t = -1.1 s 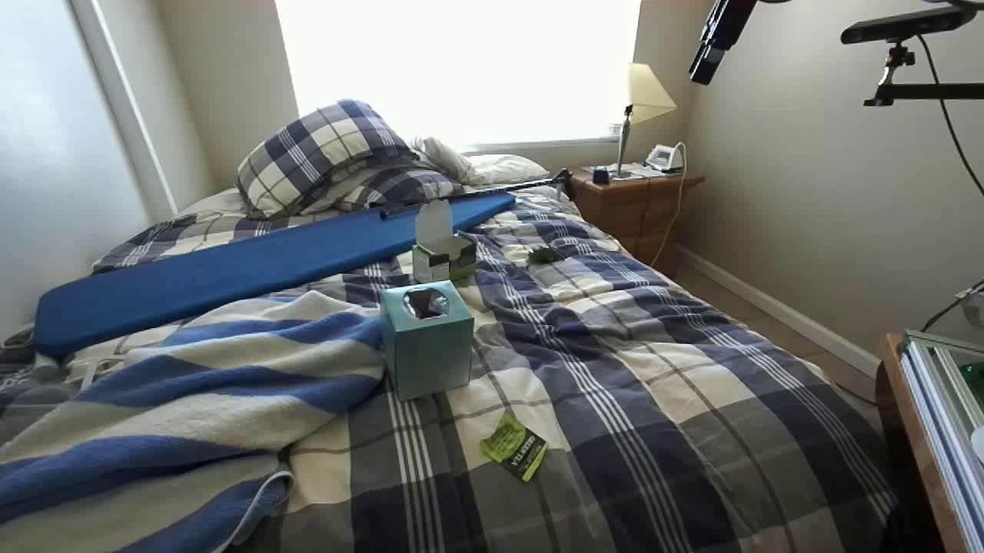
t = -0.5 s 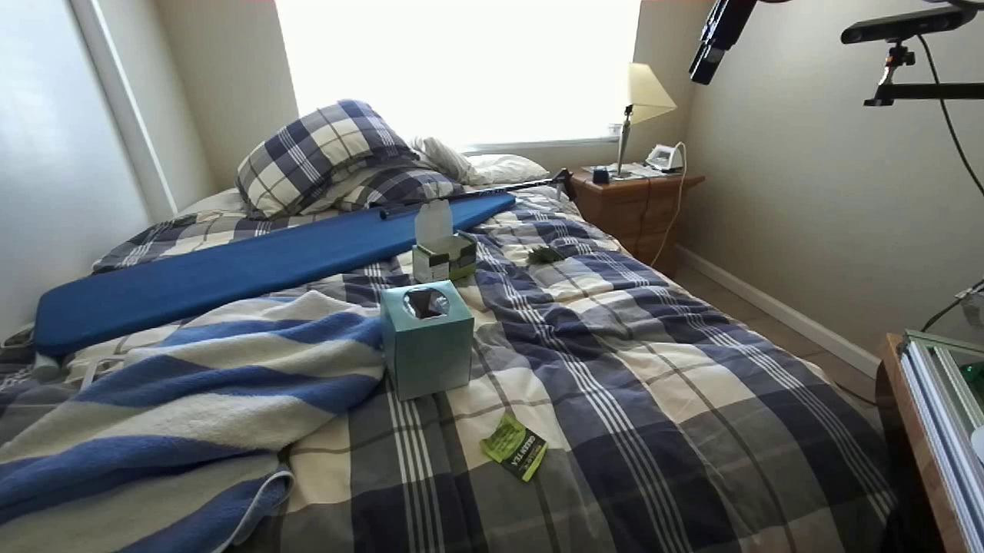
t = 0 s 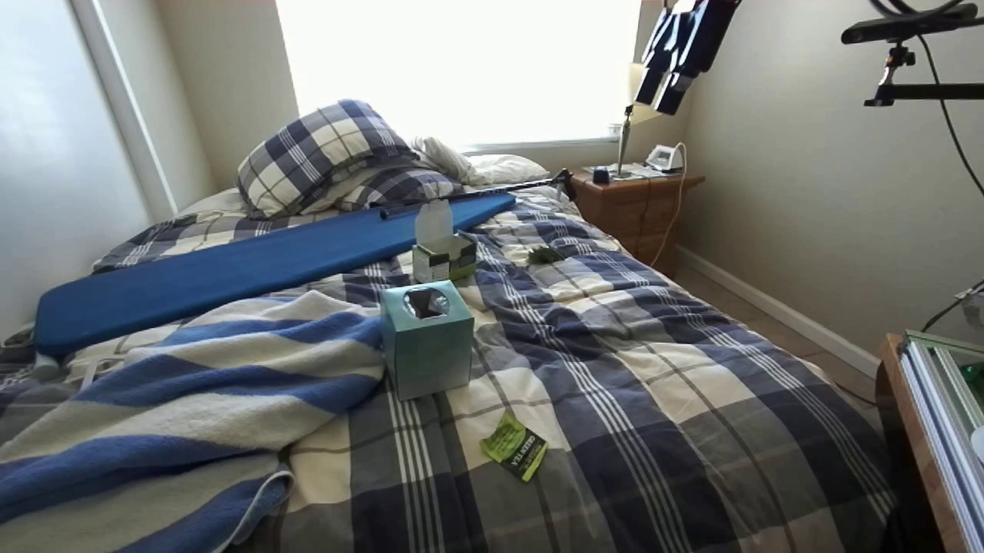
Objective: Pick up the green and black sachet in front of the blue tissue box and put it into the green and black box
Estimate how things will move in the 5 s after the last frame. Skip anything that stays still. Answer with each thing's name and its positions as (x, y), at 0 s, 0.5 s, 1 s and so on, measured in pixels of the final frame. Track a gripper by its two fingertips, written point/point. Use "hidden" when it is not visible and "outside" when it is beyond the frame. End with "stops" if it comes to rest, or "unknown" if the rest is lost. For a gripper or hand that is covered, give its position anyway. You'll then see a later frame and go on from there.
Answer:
green and black sachet: (514, 445) (514, 445) (514, 445) (514, 445) (514, 445) (514, 445) (514, 445) (513, 447) (512, 445) (505, 407) (498, 369)
gripper: (643, 104)/(663, 114) (584, 226)/(623, 236) (572, 311)/(607, 324) (562, 311)/(596, 323) (526, 348)/(555, 363) (518, 402)/(537, 423) (505, 406)/(520, 431) (504, 424)/(512, 438) (513, 422)/(515, 426) (511, 420)/(511, 420) (510, 363)/(510, 363)

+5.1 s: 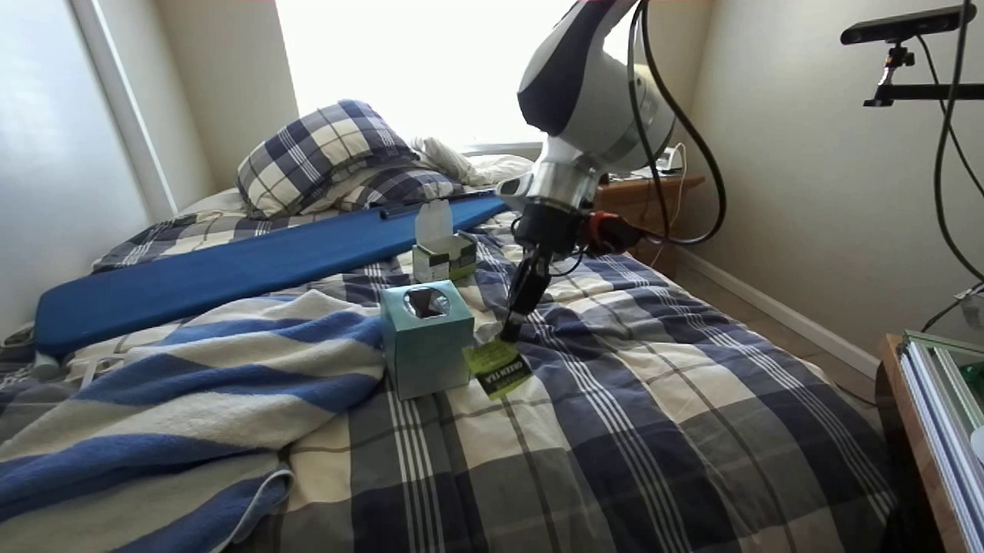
green and black sachet: (497, 364) (497, 296) (497, 227) (491, 188) (475, 209) (459, 230) (456, 242) (451, 246) (446, 249) hidden hidden
gripper: (510, 348)/(510, 348) (530, 225)/(530, 225) (523, 180)/(522, 180) (520, 182)/(520, 181) (495, 169)/(495, 169) (472, 212)/(471, 212) (476, 236)/(475, 236) (463, 232)/(462, 232) (453, 241)/(450, 240) (472, 248)/(449, 241) (495, 226)/(454, 225)

